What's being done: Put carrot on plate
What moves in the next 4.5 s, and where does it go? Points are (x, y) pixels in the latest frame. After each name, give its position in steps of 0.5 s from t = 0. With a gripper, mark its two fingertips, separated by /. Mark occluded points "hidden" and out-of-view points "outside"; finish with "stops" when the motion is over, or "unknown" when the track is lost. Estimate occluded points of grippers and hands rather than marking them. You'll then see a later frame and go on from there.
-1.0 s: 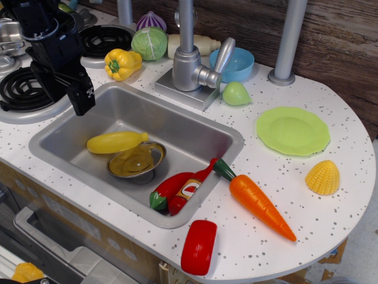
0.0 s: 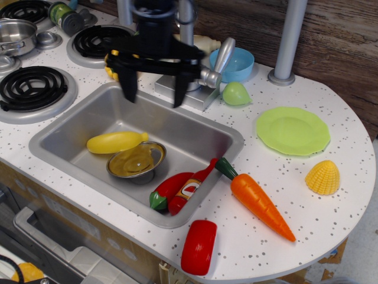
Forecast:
orange toy carrot: (256, 201) (256, 201) (256, 201) (257, 200) (259, 200) (258, 198) (253, 188) (266, 151) (279, 114) (298, 120)
black robot gripper: (131, 102)/(177, 107) (188, 138)/(233, 135) (235, 172)/(276, 164) (240, 194)/(279, 183) (237, 212)/(276, 198) (236, 211)/(273, 198) (235, 196)/(268, 189) (249, 159)/(280, 154) (263, 123)/(293, 120) (282, 129)/(312, 127)

